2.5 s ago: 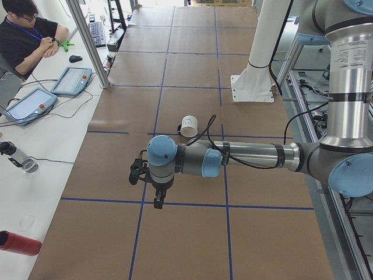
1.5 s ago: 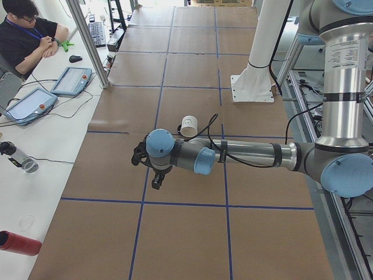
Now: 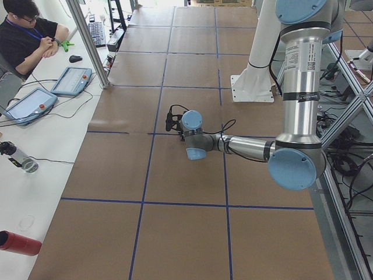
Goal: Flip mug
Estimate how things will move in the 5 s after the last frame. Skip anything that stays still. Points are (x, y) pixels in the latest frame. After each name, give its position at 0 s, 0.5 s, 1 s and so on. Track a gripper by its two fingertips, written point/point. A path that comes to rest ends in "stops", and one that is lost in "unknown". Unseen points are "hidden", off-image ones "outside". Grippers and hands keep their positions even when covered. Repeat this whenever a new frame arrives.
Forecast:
white mug with black handle: hidden hidden hidden hidden hidden hidden hidden hidden (184, 81) (189, 83) (192, 82)
black robot gripper: (185, 139)/(186, 135) (187, 133)/(187, 129) (189, 128)/(189, 124) (191, 122)/(191, 119) (192, 116)/(192, 114) (189, 106)/(189, 104) (186, 96)/(186, 93) (183, 85)/(183, 83) (183, 78)/(183, 76) (190, 80)/(190, 77) (192, 78)/(192, 76)

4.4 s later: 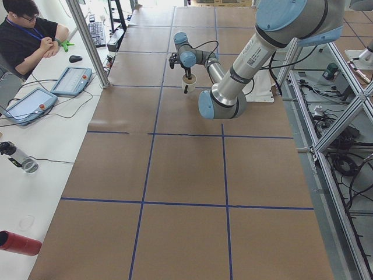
black robot gripper: (189, 80)/(189, 78) (192, 79)/(192, 76) (192, 77)/(192, 74) (184, 85)/(184, 82) (167, 122)/(168, 119) (155, 161)/(156, 157) (151, 196)/(152, 192) (152, 200)/(154, 196) (153, 203)/(155, 198) stops

